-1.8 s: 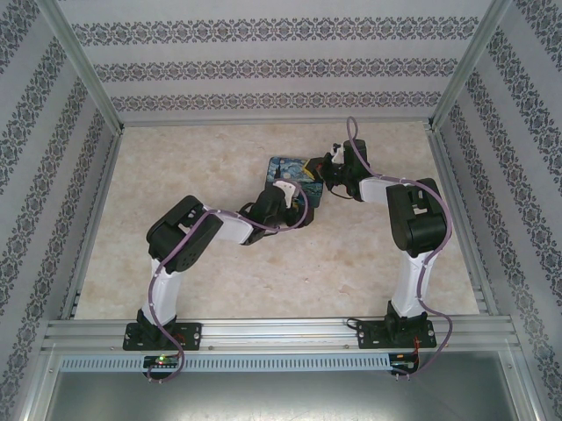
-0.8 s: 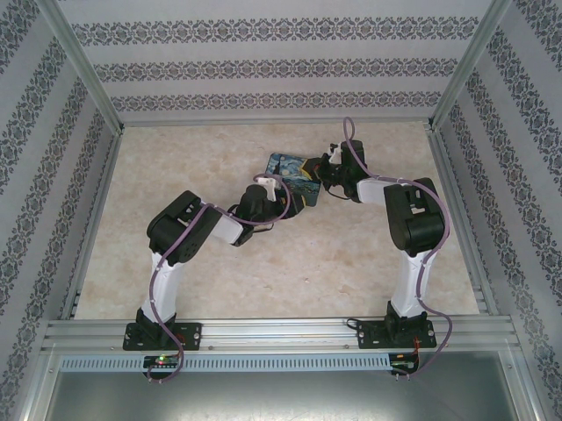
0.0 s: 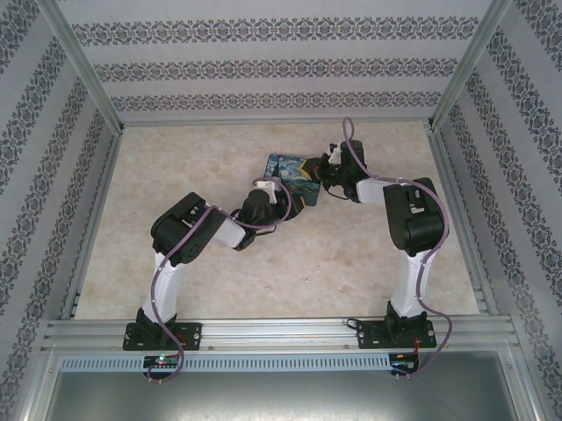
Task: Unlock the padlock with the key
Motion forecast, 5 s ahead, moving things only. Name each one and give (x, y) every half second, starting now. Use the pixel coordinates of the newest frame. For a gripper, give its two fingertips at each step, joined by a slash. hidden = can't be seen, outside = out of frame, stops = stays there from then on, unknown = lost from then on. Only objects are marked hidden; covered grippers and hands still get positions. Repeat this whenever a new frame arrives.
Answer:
blue Starry Night tin box: (292, 179) (292, 179) (292, 179) (292, 179) (292, 179) (291, 180) (284, 186) (281, 194) stops
robot's left gripper: (294, 202)/(303, 201) (296, 203)/(300, 202) (296, 203)/(302, 200) (296, 201)/(304, 198) (297, 201)/(300, 199) (298, 200)/(299, 200) (288, 207)/(289, 207) (280, 217)/(281, 216) (283, 221)/(284, 220) stops
robot's right gripper: (300, 168)/(300, 168) (300, 168)/(300, 168) (300, 167)/(300, 168) (300, 167)/(300, 168) (300, 167)/(300, 168) (300, 167)/(300, 167) (298, 170)/(299, 171) (301, 215)/(301, 216) (302, 231)/(303, 231) (300, 230)/(300, 230) (298, 226)/(298, 227)

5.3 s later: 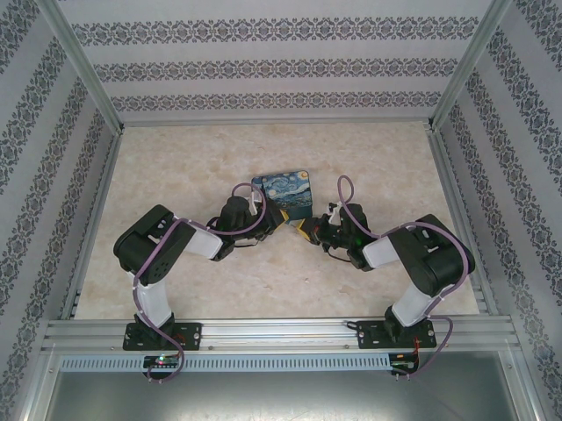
small blue padlock: (290, 222) (290, 222) (290, 222) (290, 222) (290, 222) (290, 222) (288, 219) (287, 216) (288, 214) stops
small silver key: (298, 227) (298, 227) (298, 226) (298, 226) (298, 226) (298, 226) (297, 223) (296, 220) (297, 218) stops
robot's left gripper: (285, 218)/(286, 217) (285, 218)/(286, 217) (285, 218)/(286, 217) (285, 218)/(286, 217) (285, 218)/(286, 217) (285, 218)/(286, 217) (286, 217)/(287, 216) (286, 214)/(287, 213) (287, 213)/(288, 211) (289, 210)/(289, 208) (289, 207)/(289, 206)
robot's right gripper: (298, 226)/(298, 227) (296, 224)/(296, 225) (295, 223)/(296, 224) (295, 223)/(295, 224) (295, 223)/(296, 224) (296, 223)/(296, 223) (296, 220)/(296, 220) (296, 216)/(296, 216) (298, 213)/(298, 214) (298, 208)/(298, 209) (294, 206)/(294, 207)

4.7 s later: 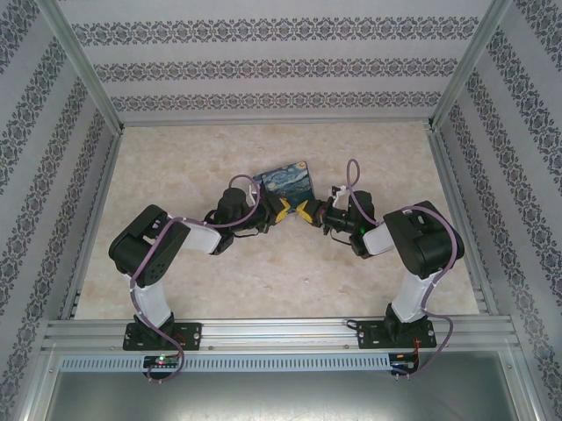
blue Starry Night tin box: (284, 190) (283, 189) (281, 188) (284, 190) (287, 195) (289, 196) (290, 200) (290, 201) (289, 201) stops
small blue padlock: (289, 210) (288, 210) (287, 208) (289, 213) (291, 219) (289, 222) (289, 225) (289, 225) (289, 226) (287, 227) (285, 229)
small silver key: (297, 214) (295, 214) (294, 213) (296, 218) (298, 225) (294, 230) (293, 234) hidden hidden hidden hidden
robot's left gripper: (289, 209)/(289, 207) (288, 207)/(289, 205) (285, 204)/(286, 203) (290, 212)/(290, 211) (289, 218)/(289, 217) (287, 222)/(288, 221) (287, 224)/(288, 223) (288, 225)/(289, 224) (287, 224)/(288, 223) (285, 226)/(286, 225) (277, 233)/(284, 229)
robot's right gripper: (298, 207)/(298, 208) (294, 205)/(294, 206) (291, 203)/(291, 203) (291, 210)/(294, 220) (297, 218)/(301, 228) (292, 217)/(306, 219) (294, 238)/(306, 234) (294, 238)/(303, 234) (293, 231)/(293, 231) (286, 232)/(301, 227) (285, 233)/(300, 232)

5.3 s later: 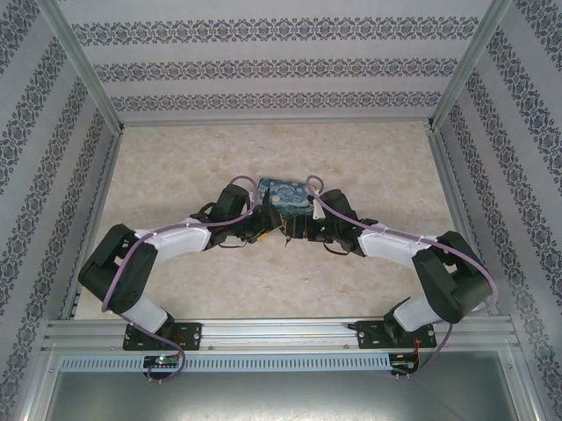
blue Starry Night tin box: (284, 203) (282, 199) (279, 198) (277, 198) (277, 196) (279, 196) (281, 196) (282, 196) (282, 193) (281, 192) (278, 190)
small blue padlock: (284, 230) (285, 227) (284, 224) (282, 223) (281, 223) (283, 224) (284, 223) (284, 223) (286, 219) (290, 214) (296, 209)
small silver key: (287, 241) (287, 239) (287, 238) (286, 237) (284, 237) (282, 237) (281, 236) (281, 235) (282, 230) (286, 224) (292, 215)
robot's left gripper: (270, 232)/(282, 224) (257, 212)/(276, 201) (245, 199)/(266, 189) (243, 199)/(265, 190) (243, 199)/(264, 190) (238, 199)/(262, 194) (235, 203)/(261, 204) (237, 204)/(263, 205) (240, 203)/(266, 205) (244, 203)/(269, 204) (246, 203)/(270, 204)
robot's right gripper: (287, 227)/(302, 229) (289, 211)/(302, 215) (287, 227)/(297, 229) (280, 226)/(289, 227) (284, 226)/(284, 226) (286, 226)/(286, 226) (287, 226)/(288, 227) (288, 224)/(288, 224) (288, 221)/(288, 222) (295, 213)/(295, 213) (302, 205)/(302, 205)

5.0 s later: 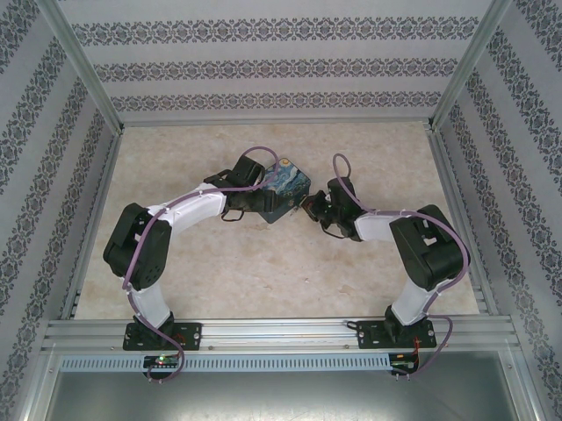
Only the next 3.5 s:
small blue padlock: (296, 209) (296, 226) (281, 253) stops
small silver key: (292, 215) (292, 234) (276, 262) (279, 263) stops
robot's left gripper: (246, 203)/(270, 204) (246, 206)/(272, 208) (247, 199)/(276, 200) (228, 184)/(260, 185) (174, 187)/(211, 190) (161, 205)/(192, 205) (161, 200)/(191, 199) (166, 199)/(196, 199)
robot's right gripper: (302, 205)/(302, 205) (294, 232)/(295, 232) (283, 257)/(283, 257) (299, 229)/(314, 246) (364, 187)/(391, 202) (388, 190)/(419, 201) (373, 193)/(403, 198) (366, 188)/(396, 190)

